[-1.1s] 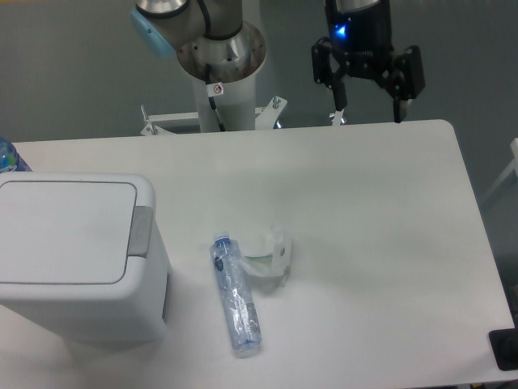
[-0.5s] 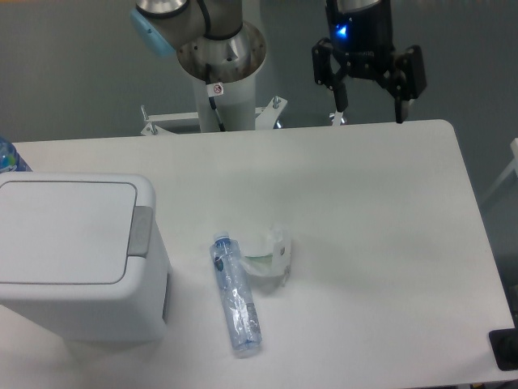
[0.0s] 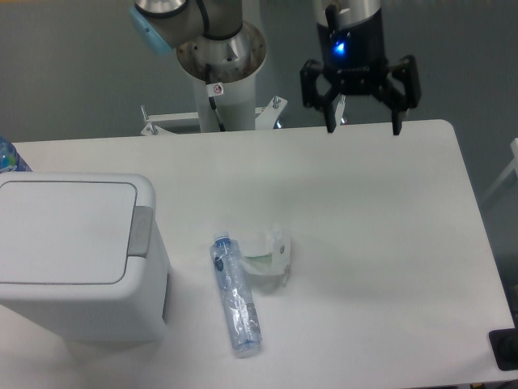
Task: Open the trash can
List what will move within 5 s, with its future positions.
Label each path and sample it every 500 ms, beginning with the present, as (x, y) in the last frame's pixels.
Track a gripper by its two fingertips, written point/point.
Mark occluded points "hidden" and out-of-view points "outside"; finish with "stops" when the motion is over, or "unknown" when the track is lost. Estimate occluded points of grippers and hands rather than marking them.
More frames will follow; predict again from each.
white trash can lid: (65, 233) (65, 233) (65, 233) (65, 233) (65, 233) (65, 233) (65, 233) (65, 233) (65, 233) (59, 229) (31, 217)
gripper: (396, 129)/(336, 128) (346, 186)/(283, 190) (265, 217)/(198, 223) (215, 230)/(149, 231) (210, 238)/(144, 238) (211, 238)/(147, 238) stops

